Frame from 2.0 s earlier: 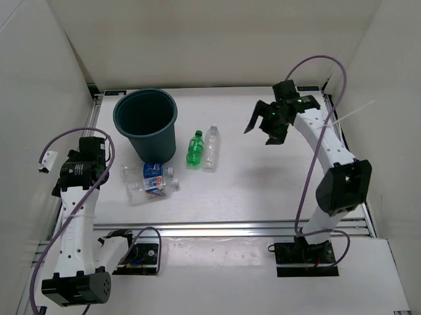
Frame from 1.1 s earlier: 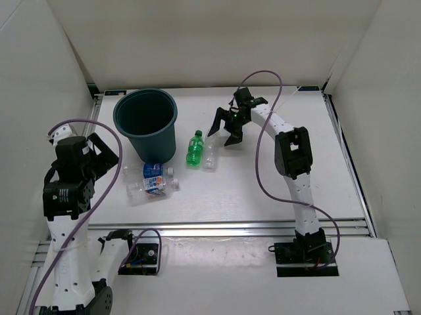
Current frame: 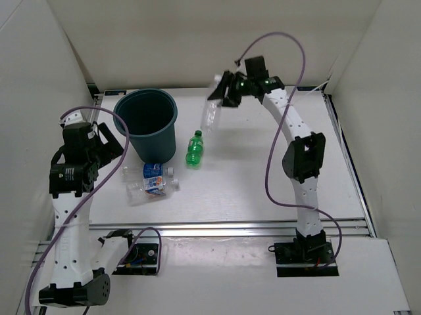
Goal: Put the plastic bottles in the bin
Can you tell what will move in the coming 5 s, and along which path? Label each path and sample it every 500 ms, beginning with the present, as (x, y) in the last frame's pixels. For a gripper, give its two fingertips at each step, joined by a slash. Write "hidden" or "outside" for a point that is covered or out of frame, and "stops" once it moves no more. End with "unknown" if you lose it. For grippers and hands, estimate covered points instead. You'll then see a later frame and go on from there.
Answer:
clear unlabelled bottle: (212, 105) (173, 70) (156, 104) (145, 127) stops
green bottle: (195, 149) (195, 149) (195, 149) (195, 149) (195, 149) (192, 150) (199, 102) (174, 59) (159, 119) (158, 125) (158, 125)
robot's left gripper: (93, 160)/(117, 146) (107, 157)/(130, 147) (108, 150)/(133, 142) (107, 156)/(131, 146) (110, 164)/(133, 153) (105, 166)/(129, 154) (99, 166)/(123, 153) (101, 166)/(126, 155) (100, 153)/(125, 141) (140, 197)/(137, 176) (143, 194)/(139, 173)
robot's right gripper: (208, 100)/(216, 106) (165, 58)/(173, 59) (164, 84)/(182, 82) (201, 112)/(214, 120) (198, 137)/(211, 147) (189, 141)/(197, 149) (200, 122)/(209, 127) (175, 49)/(184, 51) (169, 93)/(185, 97) (205, 78)/(223, 79) (215, 99)/(232, 101)

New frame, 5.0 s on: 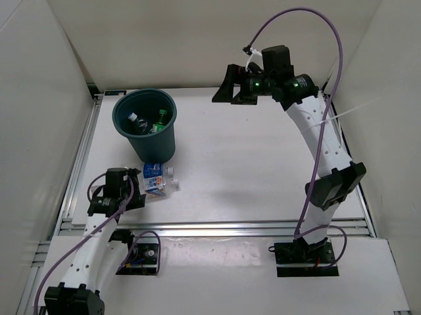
clear bottle with white, orange and blue label: (152, 188) (153, 187) (155, 187) (158, 195) (154, 183) (140, 112) (149, 104) (141, 126) (148, 133) stops
robot's left gripper: (143, 194)/(139, 173) (149, 193)/(147, 171) (154, 196)/(153, 178) (158, 202)/(159, 183) (153, 208)/(155, 191) (114, 100)/(119, 79) (125, 90)/(148, 78) (112, 165)/(117, 142) (133, 190)/(133, 168) (131, 189)/(132, 167) (133, 186)/(133, 165)
robot's right gripper: (213, 100)/(231, 102) (228, 94)/(244, 99) (232, 95)/(248, 102) (232, 101)/(247, 108) (232, 103)/(247, 111) (232, 104)/(247, 112) (237, 104)/(251, 111) stops

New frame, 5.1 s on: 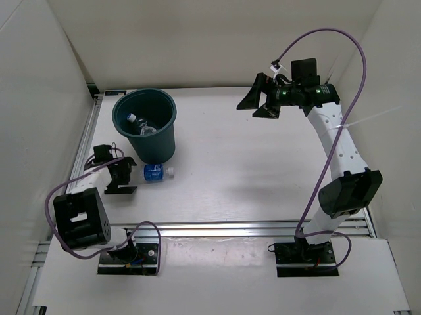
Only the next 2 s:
clear bottle with blue label: (149, 173) (138, 161) (103, 114) (135, 110) (154, 110)
robot's left gripper: (135, 186)/(135, 166) (134, 188)/(133, 172) (78, 125)/(82, 105) (113, 103)/(128, 85) (86, 175)/(101, 153)

